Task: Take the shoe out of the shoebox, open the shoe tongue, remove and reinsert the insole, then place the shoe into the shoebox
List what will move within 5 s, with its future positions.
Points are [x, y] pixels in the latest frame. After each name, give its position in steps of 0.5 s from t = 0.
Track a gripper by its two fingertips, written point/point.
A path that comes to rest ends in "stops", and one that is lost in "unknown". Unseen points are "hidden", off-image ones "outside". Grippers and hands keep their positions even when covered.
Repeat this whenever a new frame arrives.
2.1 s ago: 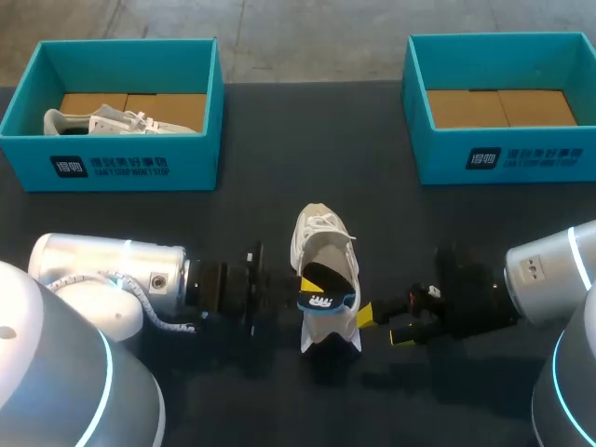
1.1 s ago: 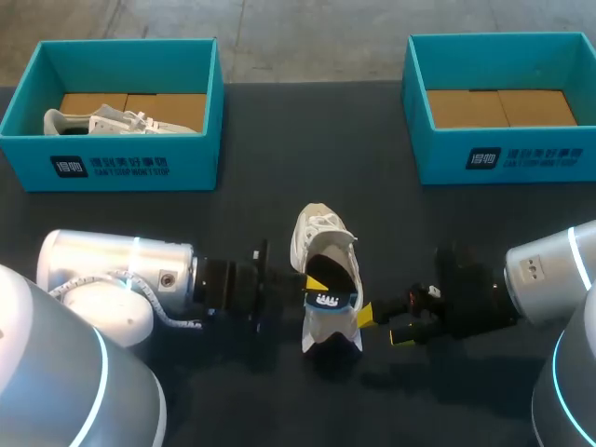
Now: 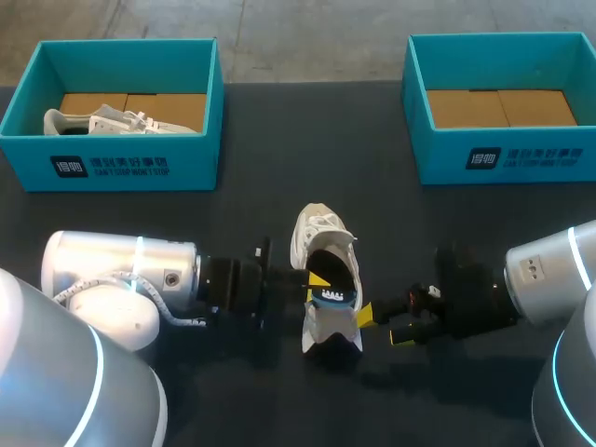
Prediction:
robot's left gripper: [328, 286]/[328, 288] [332, 280]/[330, 293] [329, 281]/[328, 294] [326, 293]/[326, 296] [328, 292]/[328, 295] [331, 290]/[331, 292] [334, 287]/[334, 289] [337, 283]/[336, 296] [337, 291]/[337, 301] [333, 293]/[333, 297] [330, 297]/[330, 300]

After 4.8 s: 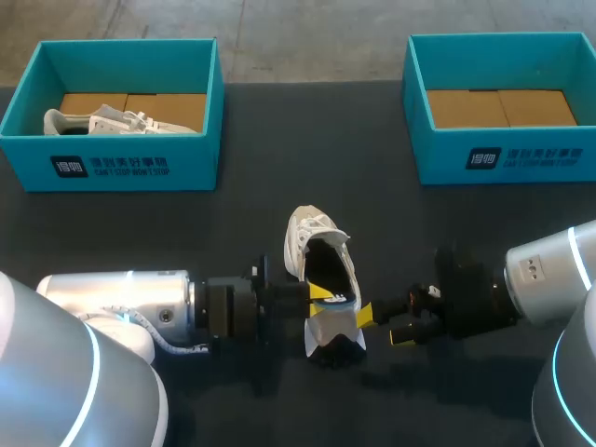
robot's left gripper: [332, 296]/[332, 299] [332, 292]/[332, 295] [332, 286]/[332, 289] [332, 280]/[332, 294] [335, 286]/[335, 298] [335, 297]/[335, 300] [332, 293]/[332, 295] [332, 289]/[332, 292] [335, 283]/[334, 299] [330, 296]/[330, 298] [330, 289]/[330, 291]

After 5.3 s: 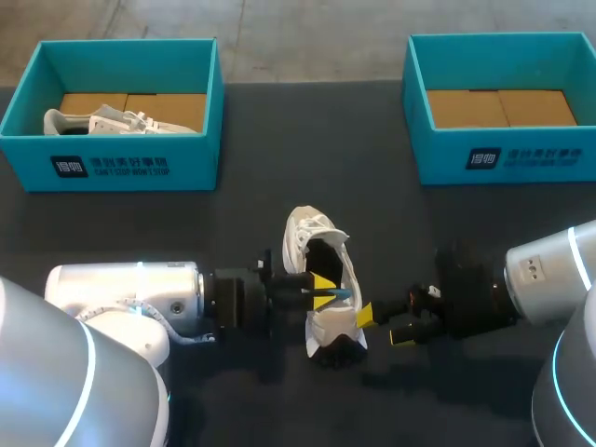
robot's left gripper: [334, 287]/[334, 293] [331, 297]/[330, 298] [330, 292]/[330, 294] [334, 278]/[333, 302] [316, 271]/[314, 291] [301, 274]/[300, 276] [302, 263]/[302, 264] [309, 256]/[308, 257] [310, 256]/[310, 257] [309, 256]/[309, 257] [316, 267]/[316, 267]
robot's right gripper: [359, 324]/[390, 338] [359, 324]/[390, 338] [359, 324]/[390, 338] [359, 324]/[390, 338] [359, 324]/[390, 338] [358, 322]/[389, 336] [375, 311]/[407, 324] [403, 300]/[436, 312] [426, 292]/[454, 303] [427, 292]/[454, 302] [451, 287]/[480, 294]

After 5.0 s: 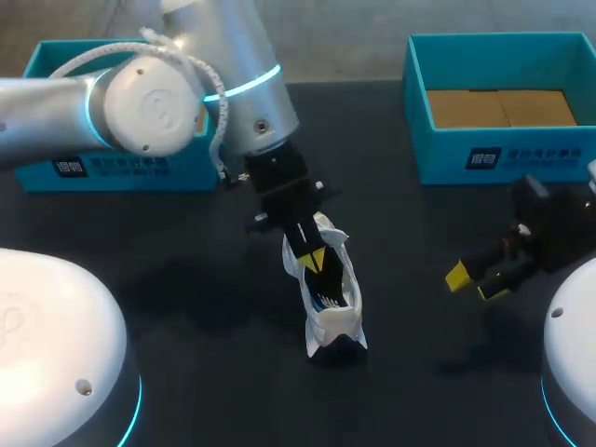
black and blue insole: [323, 270] [323, 270] [323, 270] [323, 270] [323, 270] [323, 270] [323, 271] [323, 273] [324, 277] [324, 281] [325, 284]
robot's left gripper: [316, 267]/[316, 267] [317, 268]/[316, 269] [323, 276]/[322, 276] [318, 292]/[317, 292] [320, 300]/[319, 300] [317, 300]/[316, 300] [319, 305]/[319, 305] [321, 308]/[320, 308] [323, 323]/[322, 322] [319, 317]/[318, 317] [328, 329]/[327, 329]

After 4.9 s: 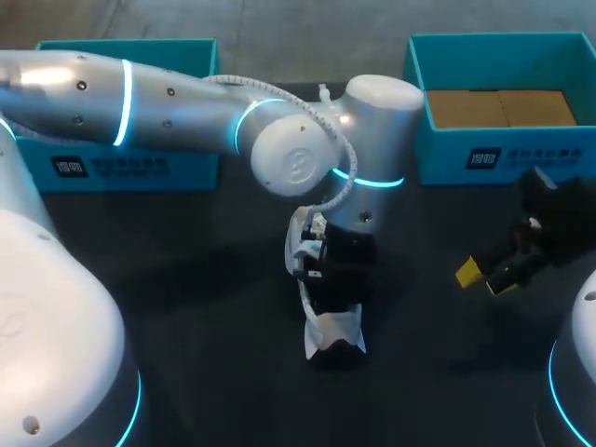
robot's left gripper: [327, 330]/[326, 330] [331, 314]/[330, 314] [321, 320]/[320, 320] [327, 331]/[327, 331] [339, 319]/[338, 319] [340, 329]/[339, 329] [334, 327]/[334, 327] [336, 331]/[335, 331] [333, 307]/[333, 307] [330, 296]/[329, 296] [341, 293]/[315, 295]

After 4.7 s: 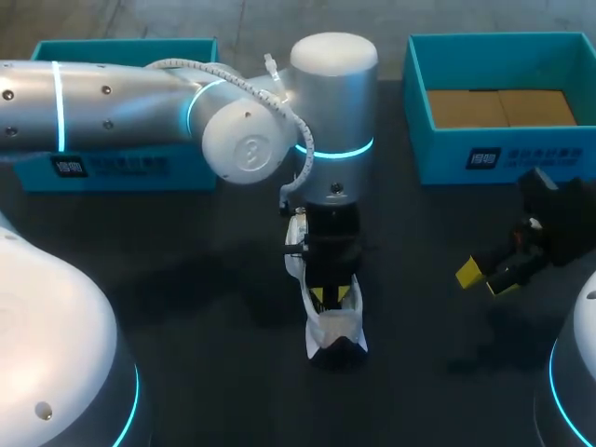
robot's left gripper: [336, 295]/[323, 296] [341, 291]/[316, 293] [343, 283]/[315, 287] [339, 280]/[305, 286] [347, 276]/[298, 287] [344, 262]/[294, 273] [345, 245]/[300, 256] [324, 246]/[308, 250] [321, 260]/[307, 262] [334, 266]/[320, 269] [331, 268]/[315, 271]

